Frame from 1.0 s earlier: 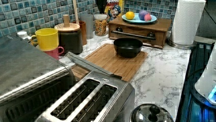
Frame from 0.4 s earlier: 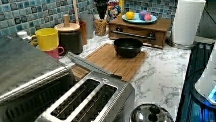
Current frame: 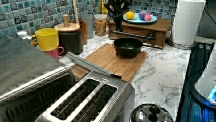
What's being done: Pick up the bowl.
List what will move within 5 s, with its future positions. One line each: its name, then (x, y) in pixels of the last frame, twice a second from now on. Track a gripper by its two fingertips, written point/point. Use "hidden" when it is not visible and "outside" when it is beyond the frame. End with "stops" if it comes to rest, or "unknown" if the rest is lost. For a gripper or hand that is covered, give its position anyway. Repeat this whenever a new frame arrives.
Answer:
black bowl: (128, 48) (128, 48) (128, 48) (128, 48) (128, 48) (128, 48) (128, 48) (128, 48) (127, 47) (128, 45) (121, 41)
black robot gripper: (118, 29)/(119, 29) (132, 27)/(133, 27) (135, 25)/(140, 25) (136, 29)/(144, 28) (137, 35)/(145, 34) (137, 40)/(145, 39) (137, 44)/(145, 43) (139, 46)/(142, 46) (139, 45)/(141, 45) (140, 41)/(142, 41) (133, 36)/(135, 36)

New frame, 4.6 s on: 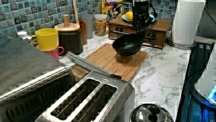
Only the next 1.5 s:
black bowl: (128, 45) (119, 40) (111, 35) (103, 30)
black robot gripper: (140, 40)/(142, 40) (131, 35)/(133, 35) (123, 30)/(125, 30) (114, 25)/(116, 25)

